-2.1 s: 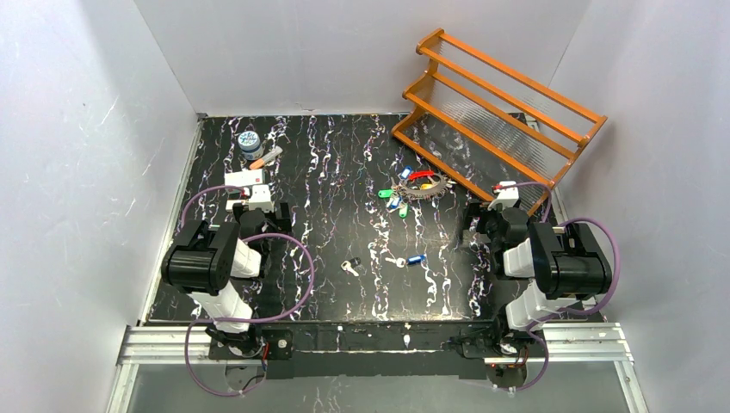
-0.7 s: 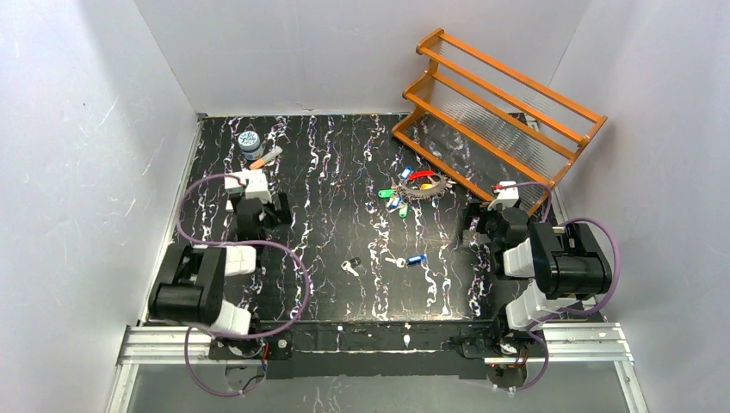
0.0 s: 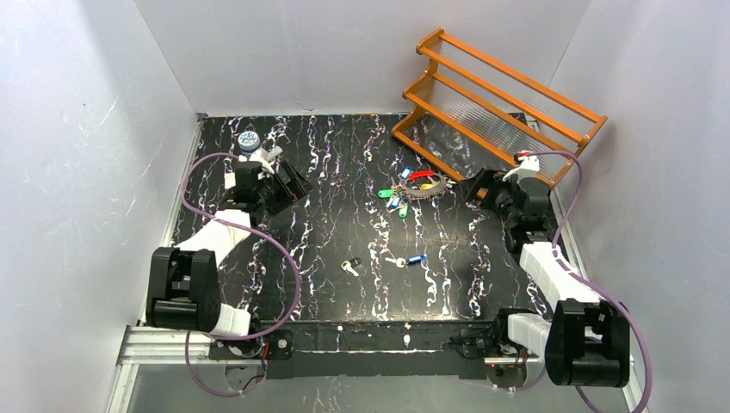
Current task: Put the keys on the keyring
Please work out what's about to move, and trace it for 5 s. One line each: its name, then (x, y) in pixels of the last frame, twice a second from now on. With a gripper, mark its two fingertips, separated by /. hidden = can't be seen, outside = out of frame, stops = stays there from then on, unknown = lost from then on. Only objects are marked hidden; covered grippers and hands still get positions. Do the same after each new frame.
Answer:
large metal keyring with red handle and coloured tags: (420, 187) (420, 187) (420, 187) (415, 190) (392, 203) (368, 216) stops
robot's left gripper: (291, 201)/(313, 186) (329, 222)/(354, 216) (321, 212)/(351, 207) (306, 221)/(331, 209) (309, 218)/(333, 207) (331, 231)/(350, 222) (344, 223)/(351, 219) (334, 220)/(347, 216) (338, 236)/(347, 232) (336, 227)/(347, 223) (342, 228)/(349, 225)
robot's right gripper: (462, 181)/(488, 185) (406, 204)/(429, 203) (386, 187)/(413, 182) (377, 196)/(401, 191) (336, 226)/(354, 223) (379, 207)/(395, 209) (374, 229)/(382, 231) (378, 221)/(389, 223) (373, 208)/(385, 210) (380, 220)/(389, 221) (374, 223)/(377, 224)

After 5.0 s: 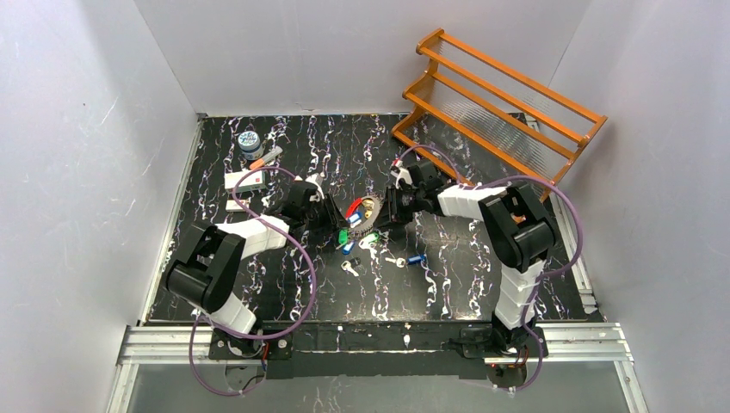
robot's right gripper: (374, 224)/(377, 225) (379, 216)/(386, 217) (383, 219)/(389, 220) (378, 222)/(383, 224) (377, 221)/(377, 221) (379, 217)/(379, 217) (375, 215)/(383, 212) (383, 205)/(394, 204) (376, 217)/(384, 217) stops

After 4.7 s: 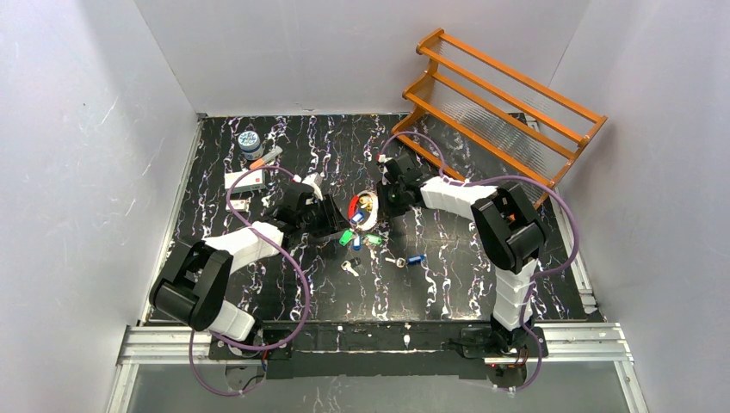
large metal keyring with red handle and coloured tags: (363, 212) (363, 212) (363, 212) (364, 212) (364, 212) (364, 213) (365, 214) (367, 217) (367, 222) (374, 238) (379, 239)
robot's left gripper: (340, 228)/(350, 225) (340, 228)/(349, 225) (340, 229)/(349, 226) (339, 231)/(349, 227) (339, 232)/(348, 229) (339, 232)/(348, 229) (335, 222)/(346, 220) (330, 184)/(343, 186) (338, 186)/(349, 196) (359, 207)/(364, 219) (374, 230)/(375, 235)
robot's right gripper: (379, 217)/(382, 217) (377, 214)/(387, 213) (391, 216)/(397, 218) (385, 217)/(388, 218) (383, 215)/(385, 216) (382, 215)/(383, 216) (381, 212)/(381, 212) (383, 175)/(383, 175) (384, 191)/(384, 191) (382, 217)/(382, 217) (382, 221)/(382, 221)

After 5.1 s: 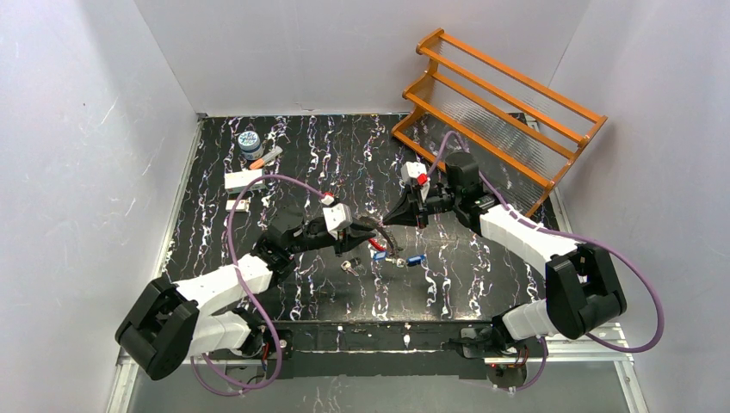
robot's right gripper: (382, 221)/(382, 221) (381, 222)/(381, 222) (380, 222)/(380, 222) (381, 223)/(381, 223) (380, 225)/(380, 221) (387, 221)/(387, 221) (372, 236)/(372, 236) (372, 225)/(372, 225) (373, 219)/(373, 219) (381, 226)/(383, 216) (381, 231)/(381, 225)

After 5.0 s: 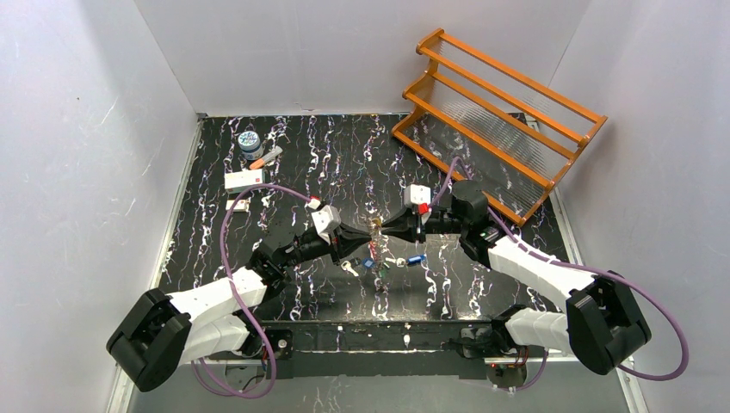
large metal keyring with red handle and coloured tags: (375, 249) (375, 250) (375, 258) (375, 259) (374, 256) (367, 239) (338, 218) (322, 216) (310, 217) stops
robot's left gripper: (372, 235)/(372, 236) (372, 236)/(373, 238) (373, 239)/(374, 241) (374, 242)/(374, 243) (373, 239)/(374, 241) (374, 229)/(374, 230) (331, 195)/(332, 196) (314, 203)/(315, 204) (300, 201)/(301, 202) (293, 199)/(294, 200) (293, 200)/(295, 201)
robot's right gripper: (381, 231)/(381, 225) (377, 229)/(377, 229) (372, 228)/(372, 228) (368, 226)/(368, 226) (377, 216)/(381, 198) (400, 203)/(419, 187) (411, 198)/(434, 194) (392, 213)/(407, 212) (352, 245)/(361, 241) (342, 259)/(349, 255) (343, 264)/(346, 262)

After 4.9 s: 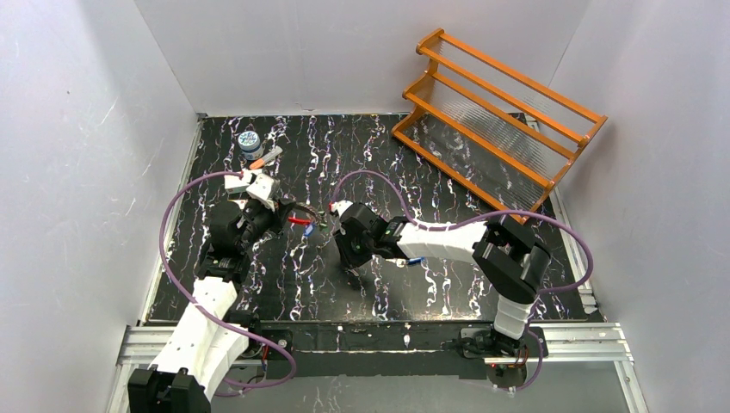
large metal keyring with red handle and coloured tags: (305, 217) (305, 217) (305, 217) (305, 217) (315, 222) (341, 235) (348, 247) (348, 259) (351, 270) stops
silver key with black tag: hidden hidden hidden (348, 267) (381, 234) (387, 218) (392, 216) (389, 225) (387, 238) (383, 251) (380, 265)
robot's left gripper: (293, 200)/(295, 201) (293, 200)/(295, 201) (294, 200)/(295, 201) (295, 201)/(296, 202) (304, 206)/(305, 207) (337, 218)/(338, 219) (354, 229)/(355, 230) (339, 246)/(339, 248) (366, 253)/(366, 255) stops
robot's right gripper: (343, 264)/(347, 262) (344, 266)/(347, 264) (347, 268)/(347, 267) (349, 257)/(349, 257) (382, 228)/(382, 228) (388, 212)/(388, 212) (394, 211)/(394, 211) (389, 213)/(389, 213) (389, 231)/(389, 231) (388, 239)/(388, 239) (380, 258)/(380, 258)

